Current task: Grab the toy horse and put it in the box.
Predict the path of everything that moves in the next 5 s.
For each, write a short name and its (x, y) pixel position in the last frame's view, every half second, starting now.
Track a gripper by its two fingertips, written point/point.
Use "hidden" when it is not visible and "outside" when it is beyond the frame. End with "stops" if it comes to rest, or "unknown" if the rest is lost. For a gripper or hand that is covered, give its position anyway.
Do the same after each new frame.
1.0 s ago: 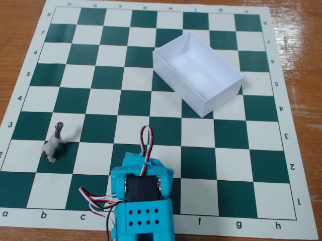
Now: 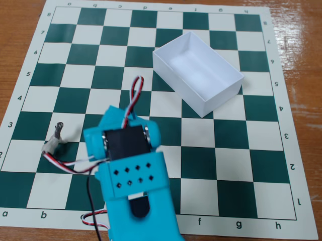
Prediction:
grey toy horse: (53, 144) (53, 144) (53, 144) hidden hidden hidden (138, 54) (171, 43) (201, 45) hidden hidden
gripper: outside (142, 237)/(136, 214) (114, 204)/(110, 182) (107, 199)/(104, 179) (102, 197)/(101, 191) (108, 198)/(108, 196) (140, 219)/(139, 216) (167, 117)/(167, 114) (190, 99)/(190, 96) (186, 110)/(191, 94) (178, 120)/(182, 108)

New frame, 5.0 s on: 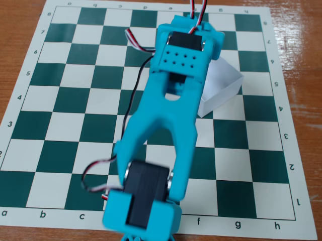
gripper: (178, 120)/(182, 108) (150, 223)/(150, 223) outside outside stops

